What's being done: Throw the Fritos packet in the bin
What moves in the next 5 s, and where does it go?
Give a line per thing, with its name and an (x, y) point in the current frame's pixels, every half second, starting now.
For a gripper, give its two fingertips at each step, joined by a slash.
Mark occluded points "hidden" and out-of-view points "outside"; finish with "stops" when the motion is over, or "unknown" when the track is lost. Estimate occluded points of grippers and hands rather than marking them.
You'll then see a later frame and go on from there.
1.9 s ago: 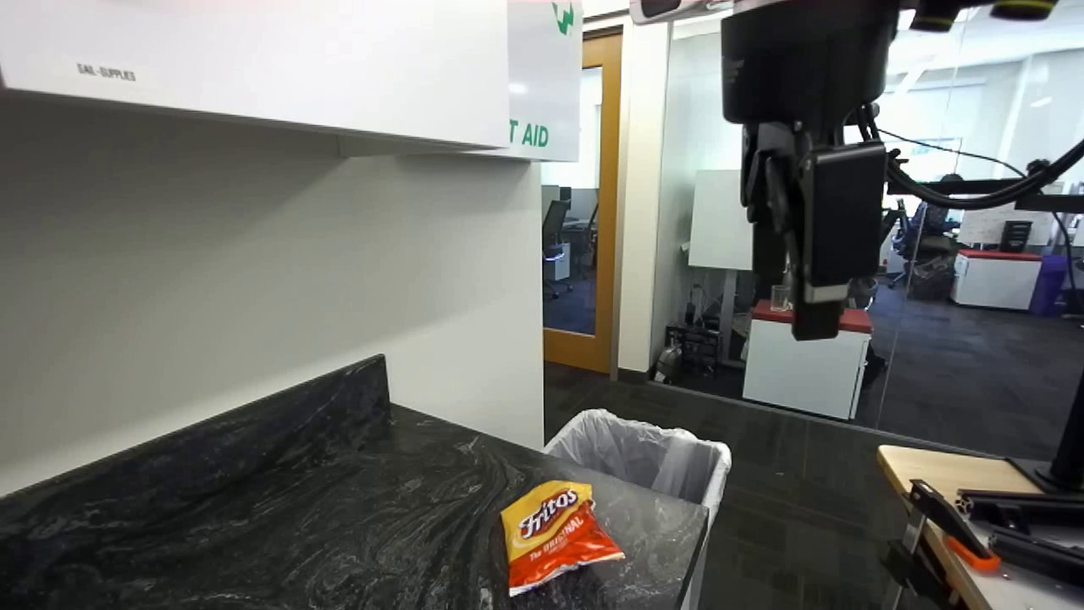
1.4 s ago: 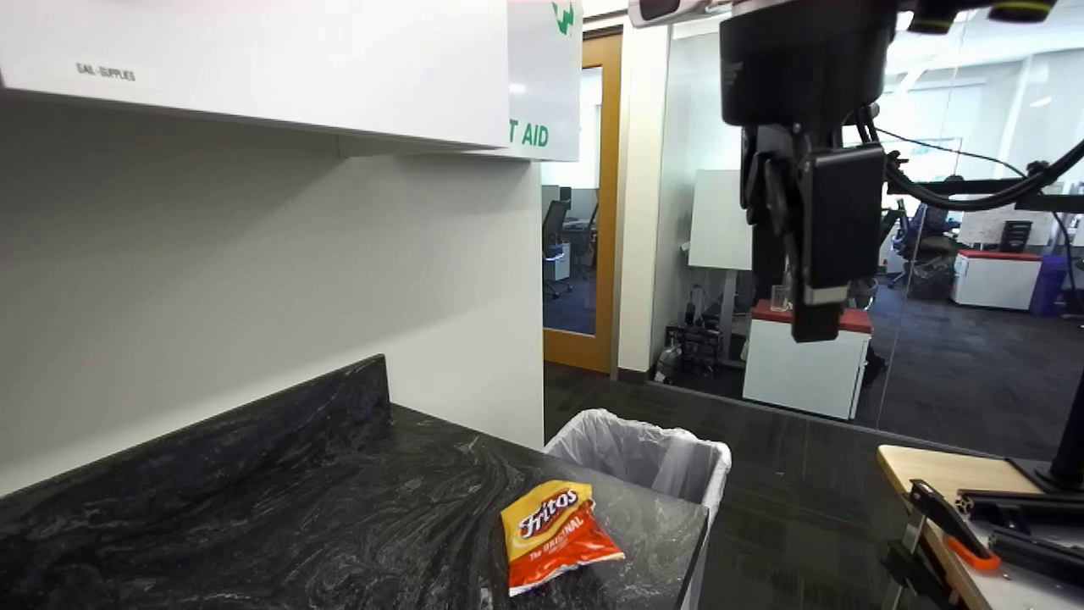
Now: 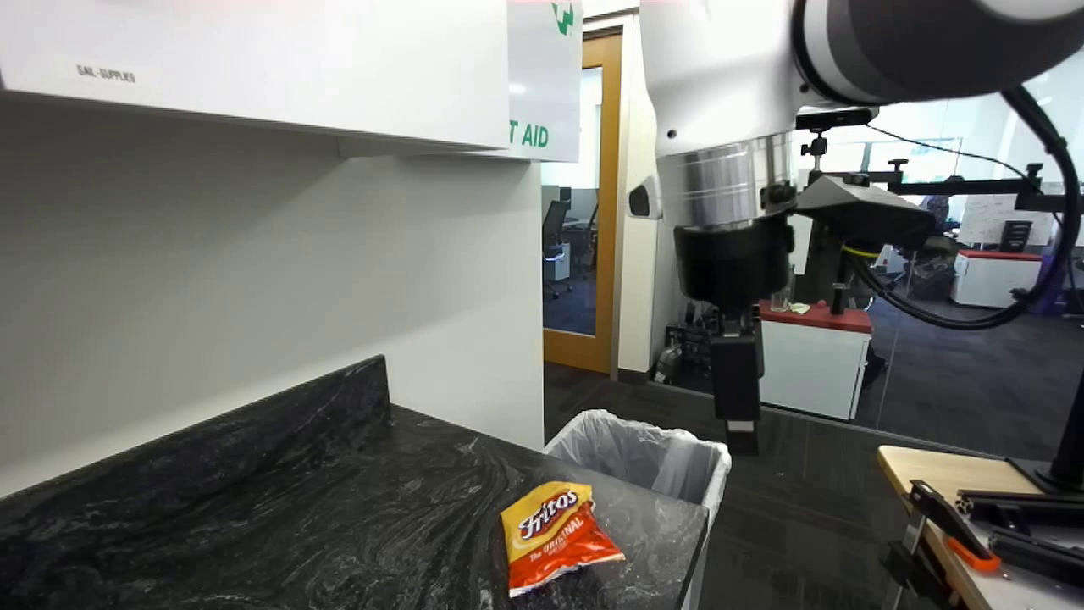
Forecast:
gripper: (742, 389)/(742, 448) (767, 402)/(770, 461) (768, 398)/(775, 459) (713, 438)/(726, 518) (628, 524)/outside (598, 455)/(571, 532) (615, 423)/(587, 484) (633, 416)/(606, 474) (629, 419)/(602, 478) (613, 461)/(578, 515) (633, 509)/(592, 561)

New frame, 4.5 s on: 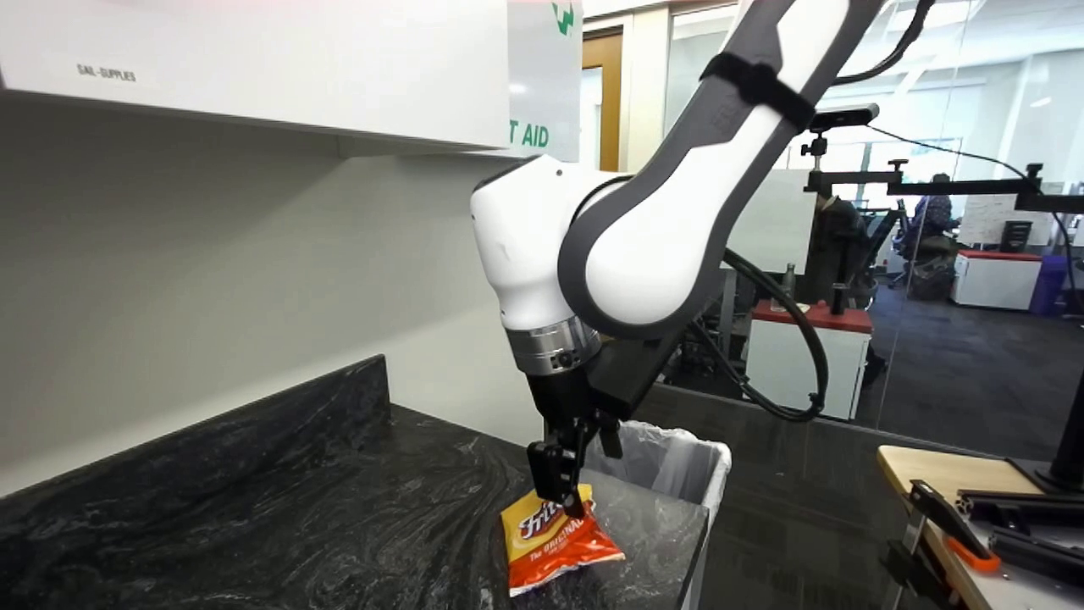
Fritos chips packet: (556, 535) (546, 529) (540, 525) (524, 523) (516, 524) (512, 533) (510, 538) (530, 500) (555, 444) (573, 397) (583, 371)
gripper: (612, 457)/(578, 512) (633, 507)/(592, 559) (608, 510)/(562, 555) (560, 494)/(509, 530) (556, 494)/(515, 520) (544, 505)/(528, 516) (535, 511)/(534, 512) (552, 476)/(550, 477) (572, 408)/(571, 409) (590, 370)/(588, 370) (603, 351)/(602, 351)

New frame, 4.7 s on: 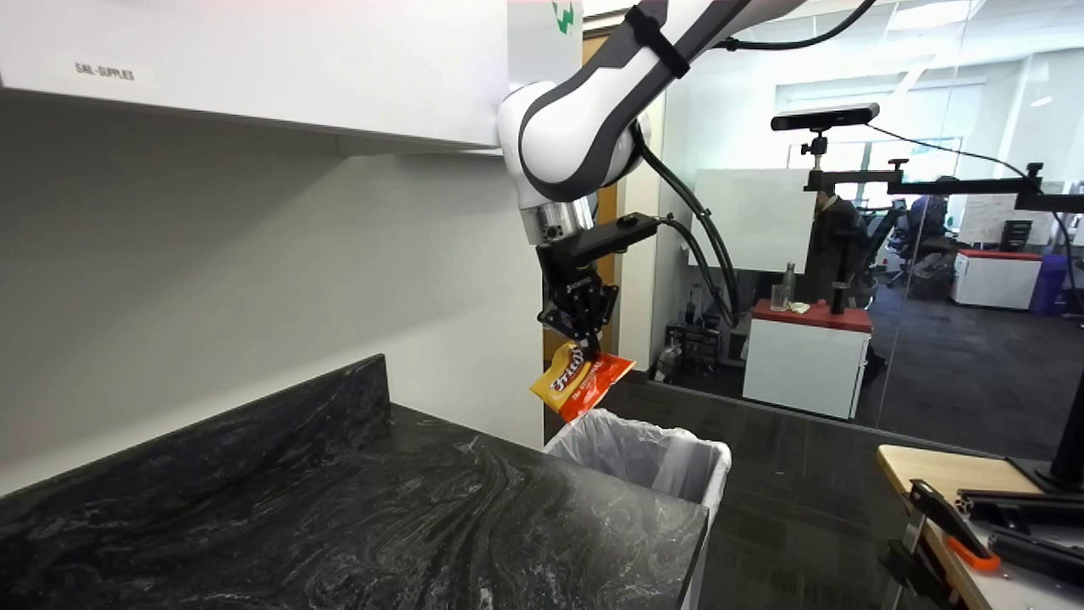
Fritos chips packet: (579, 381) (584, 366) (589, 351) (619, 317) (651, 298) (671, 310) (680, 317) (670, 327) (660, 365) (655, 427) hidden
gripper: (596, 358)/(595, 359) (605, 348)/(604, 348) (606, 328)/(605, 328) (634, 296)/(633, 296) (665, 276)/(663, 277) (683, 292)/(682, 293) (695, 297)/(694, 298) (680, 308)/(679, 309) (672, 320)/(671, 321) (672, 327)/(666, 330) (684, 322)/(656, 333)

